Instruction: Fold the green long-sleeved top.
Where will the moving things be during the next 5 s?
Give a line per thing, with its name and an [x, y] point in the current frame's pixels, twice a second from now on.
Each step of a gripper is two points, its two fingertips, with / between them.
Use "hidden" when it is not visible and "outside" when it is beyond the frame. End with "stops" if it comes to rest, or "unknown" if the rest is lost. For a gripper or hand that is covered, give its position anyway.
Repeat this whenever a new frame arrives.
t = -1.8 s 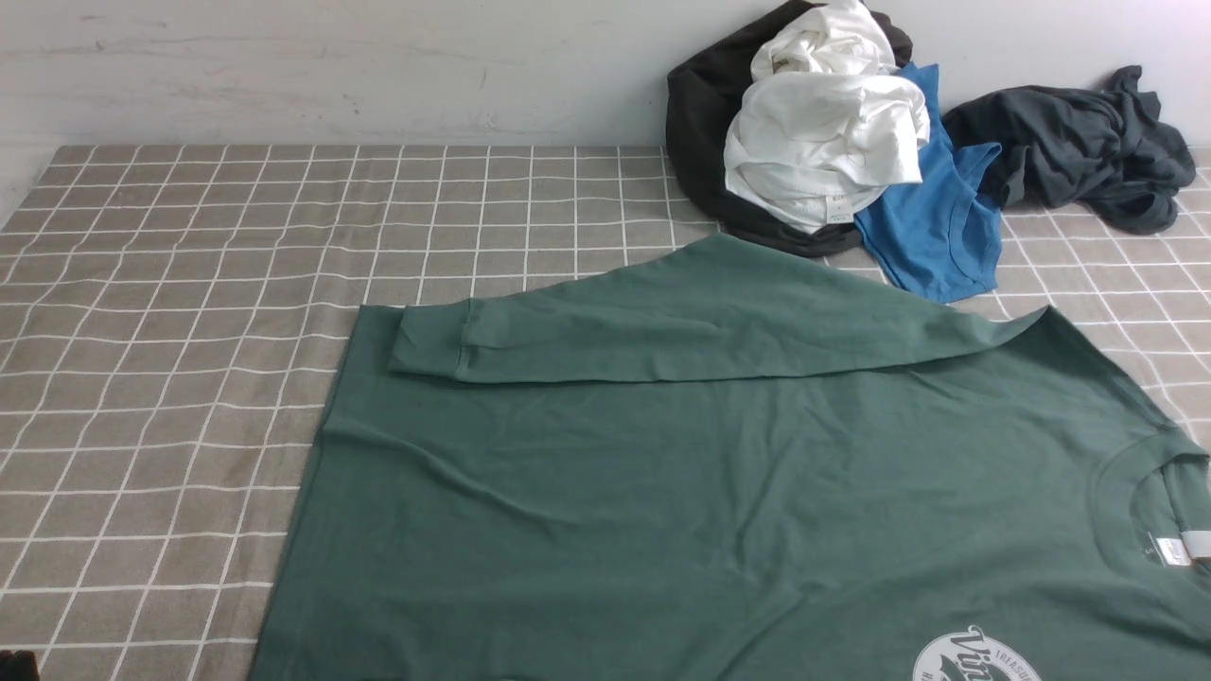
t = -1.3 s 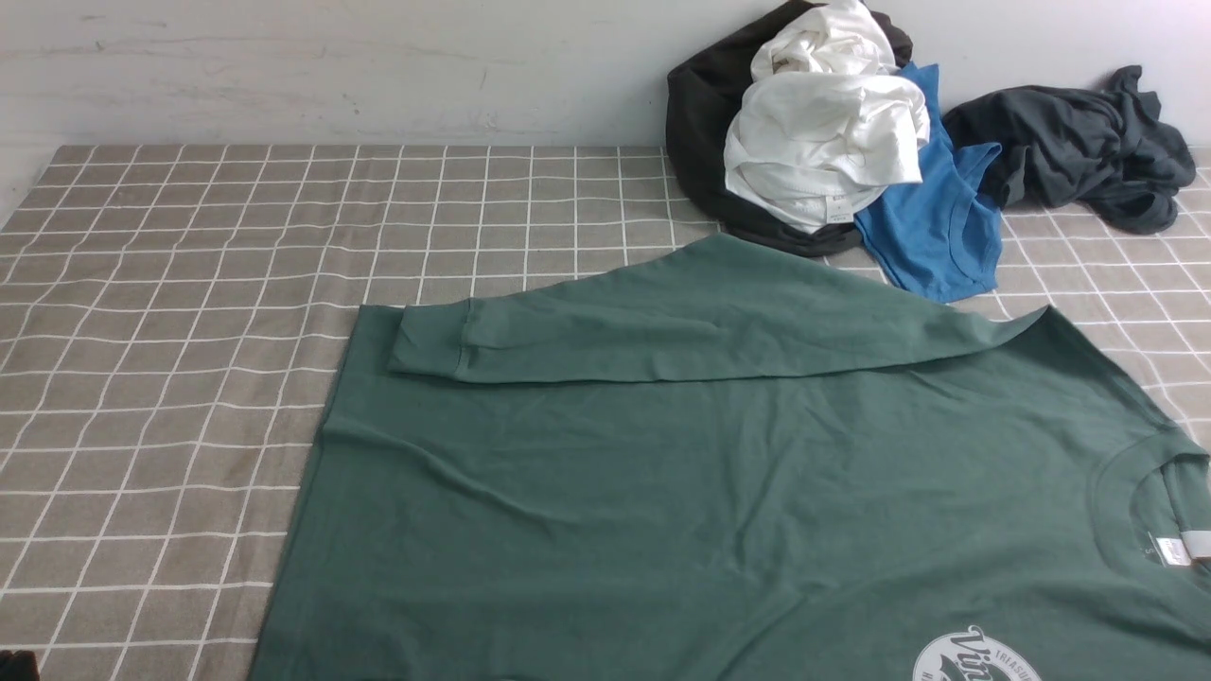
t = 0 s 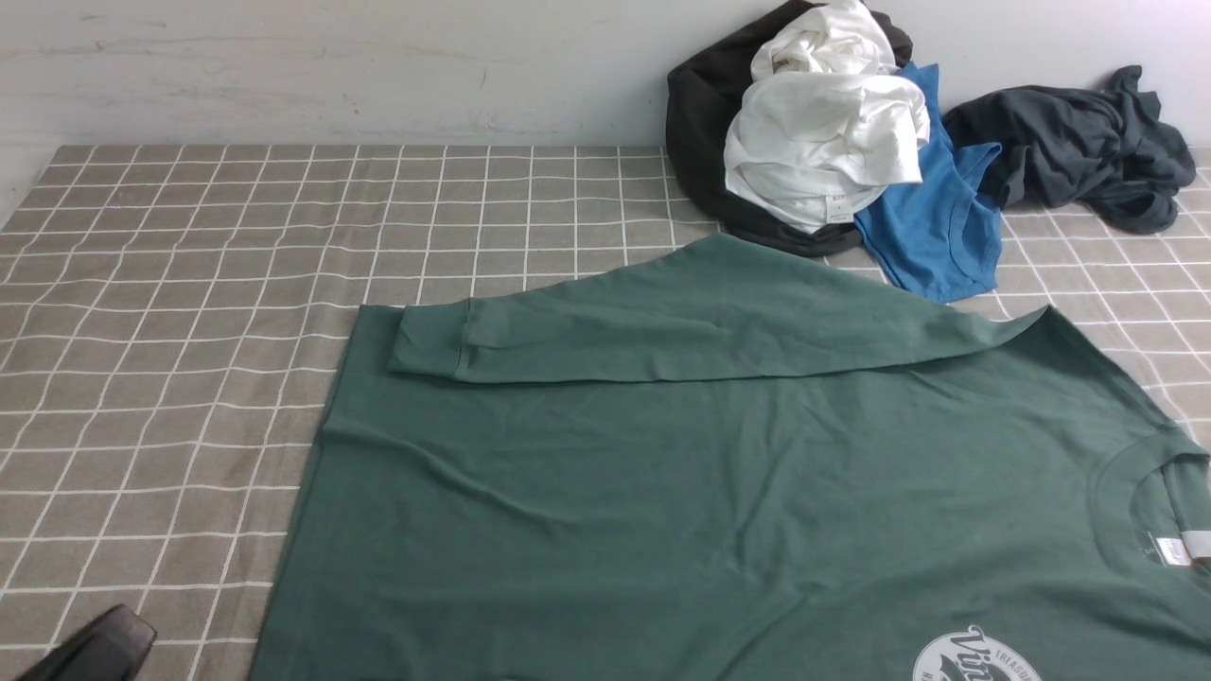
robot's left gripper: [139, 636]/[139, 636] [140, 612]/[140, 612] outside outside outside outside [363, 487]/[369, 491] [378, 465]/[400, 476] [355, 314]/[425, 330] [402, 345]/[461, 350] [428, 330]/[429, 330]
robot's right gripper: outside outside outside [1132, 656]/[1132, 656] [1130, 649]/[1130, 649] [1130, 649]/[1130, 649] [1131, 649]/[1131, 649] [1148, 619]/[1148, 619] [1081, 531]/[1081, 531] [1063, 529]/[1063, 529] [1056, 508]/[1056, 508]

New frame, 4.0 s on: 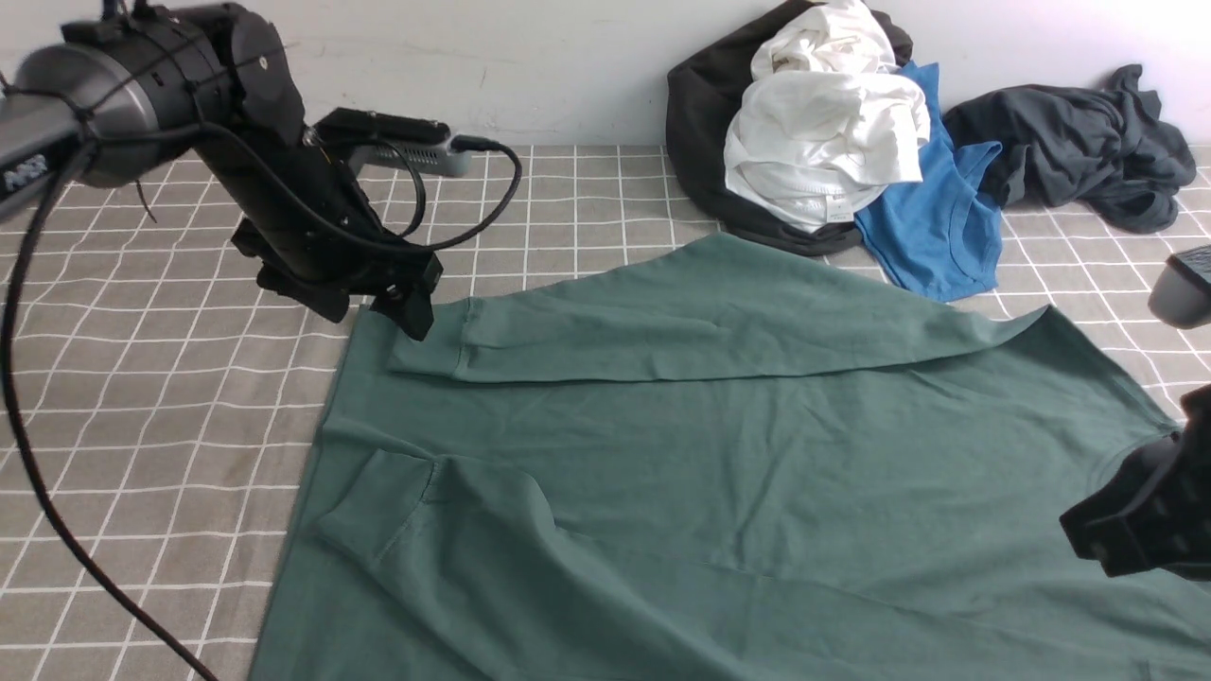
green long-sleeved top: [738, 515] [738, 515] [736, 519] [731, 531] stops
robot's left gripper: [355, 314]/[425, 330] [402, 345]/[461, 350] [428, 330]/[429, 330] [306, 476]/[308, 477] [250, 643]/[289, 656] outside outside outside outside outside outside
robot's right gripper: [1081, 531]/[1081, 531] [1063, 529]/[1063, 529] [1056, 508]/[1056, 508] [1066, 560]/[1066, 560] [1065, 637]/[1065, 637] [1071, 652]/[1071, 652] [1075, 651]/[1075, 651] [1075, 650]/[1075, 650] [1086, 644]/[1086, 644] outside outside

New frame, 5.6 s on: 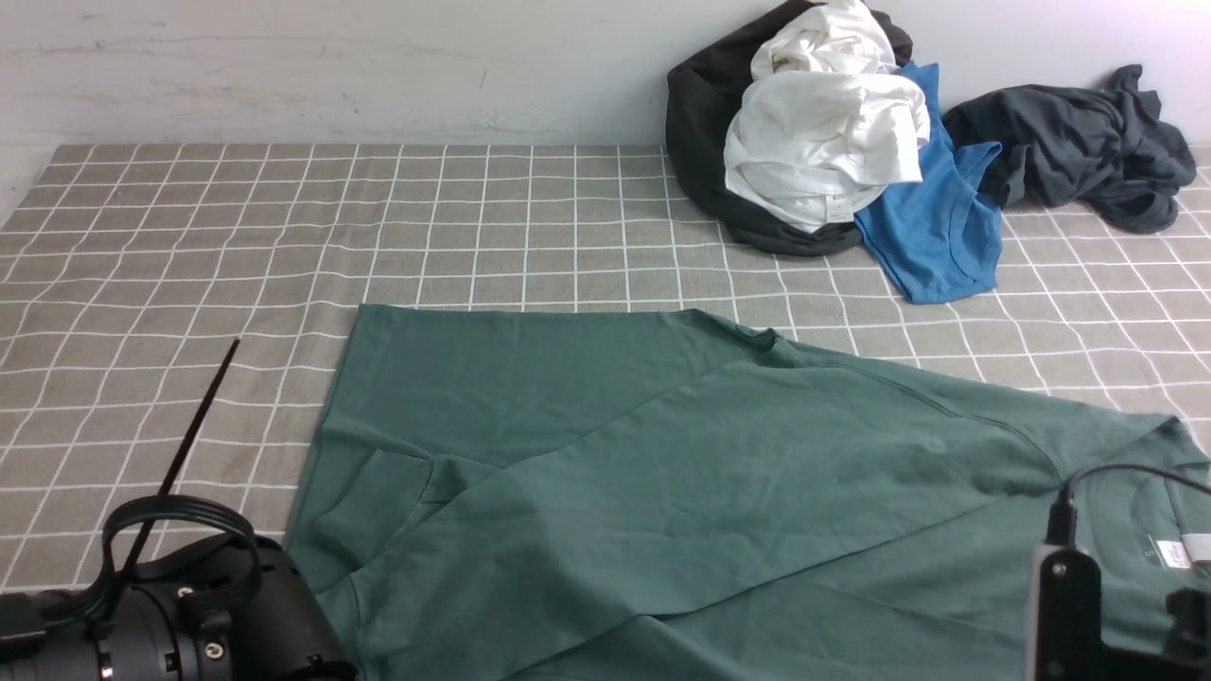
green long-sleeved top: [727, 539] [705, 504] [715, 446] [719, 427] [719, 426] [719, 428] [719, 428] [719, 426] [726, 392] [637, 402] [587, 426]
robot's left gripper: outside [269, 582]/[270, 584] [338, 318]/[339, 319] [372, 318]/[374, 319] [355, 267]/[390, 291] [417, 207]/[428, 213] [392, 428]/[392, 428] [392, 436]/[392, 436] [375, 390]/[375, 390] [210, 251]/[210, 251] [76, 196]/[76, 196]
robot's right gripper: outside [1108, 538]/[1108, 534] [1016, 341]/[1017, 338] [969, 332]/[970, 330] [957, 305]/[988, 287] [1161, 267]/outside [1152, 451]/outside [1130, 481]/[1186, 490] [1208, 239]/outside [660, 185]/[664, 183] [422, 385]/[430, 381]

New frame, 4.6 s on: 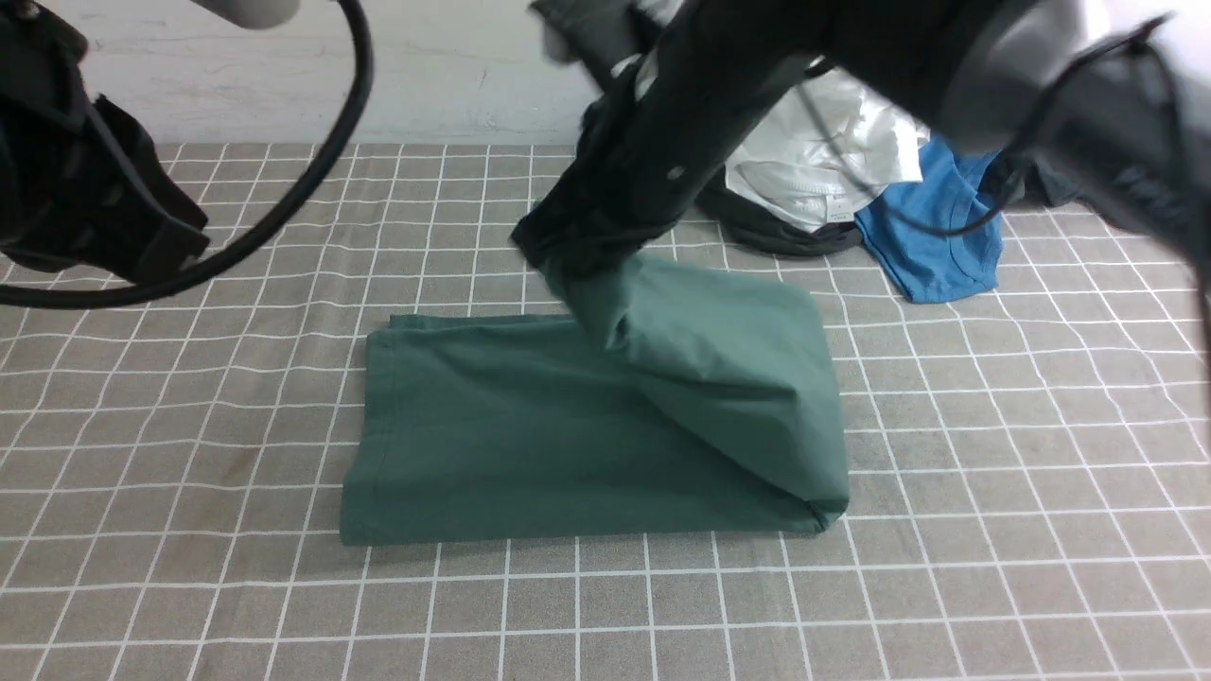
green long-sleeved top: [605, 412] [583, 429] stops
robot's left gripper: [174, 234]/[174, 234] [57, 217]/[57, 217] [9, 439]/[9, 439] outside outside outside outside stops
robot's right gripper: [572, 262]/[575, 260] [401, 383]/[424, 374] [441, 350]/[490, 322] [436, 469]/[442, 466] [373, 292]/[435, 268] [588, 208]/[592, 206] [984, 269]/[984, 268] [1123, 399]/[1123, 398] [1173, 328]/[1173, 328] outside outside

